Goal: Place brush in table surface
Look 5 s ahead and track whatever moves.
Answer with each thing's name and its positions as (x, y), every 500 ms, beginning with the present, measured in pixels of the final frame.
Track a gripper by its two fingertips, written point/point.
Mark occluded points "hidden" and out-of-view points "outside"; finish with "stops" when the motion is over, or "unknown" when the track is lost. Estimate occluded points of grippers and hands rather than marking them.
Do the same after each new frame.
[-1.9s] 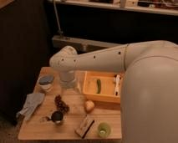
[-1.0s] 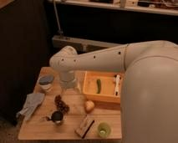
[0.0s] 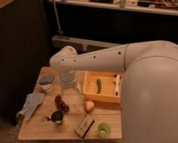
robot's right gripper: (62, 94)/(79, 92) (63, 93)/(81, 91) (82, 87)/(99, 89) (90, 84)/(107, 89) (92, 83)/(108, 87) (111, 73)/(128, 77) (123, 66)/(139, 69) (120, 67)/(136, 70) (116, 71)/(131, 73) (116, 70)/(130, 72) (110, 68)/(124, 70)

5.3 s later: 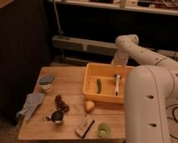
robot's right gripper: (109, 69)/(123, 70) (110, 73)/(124, 74) (112, 76)/(126, 78) (112, 78)/(126, 80) (110, 78)/(124, 79) (110, 79)/(124, 80) (110, 81)/(124, 82) (110, 81)/(124, 82) (109, 84)/(123, 86) (109, 87)/(122, 88) (112, 87)/(118, 87)

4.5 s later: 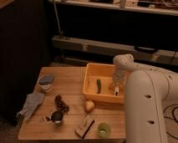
white dish brush: (117, 84) (117, 85) (117, 85) (119, 85) (121, 85) (112, 77) (103, 70) (94, 63) (87, 66) (80, 71) (75, 76)
robot's right gripper: (109, 87)/(122, 88) (112, 87)/(118, 87) (115, 87)/(116, 87) (118, 87)/(119, 87) (119, 83)/(121, 83) (117, 75)/(118, 75) (107, 66)/(108, 66) (93, 62)/(94, 62) (83, 63)/(84, 63) (78, 68)/(79, 68) (73, 77)/(74, 76)

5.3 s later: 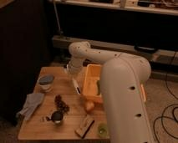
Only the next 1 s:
white dish brush: (73, 79) (70, 82) (70, 83)
robot's right gripper: (71, 79)/(71, 79) (68, 82)/(69, 81) (64, 84)/(73, 82)

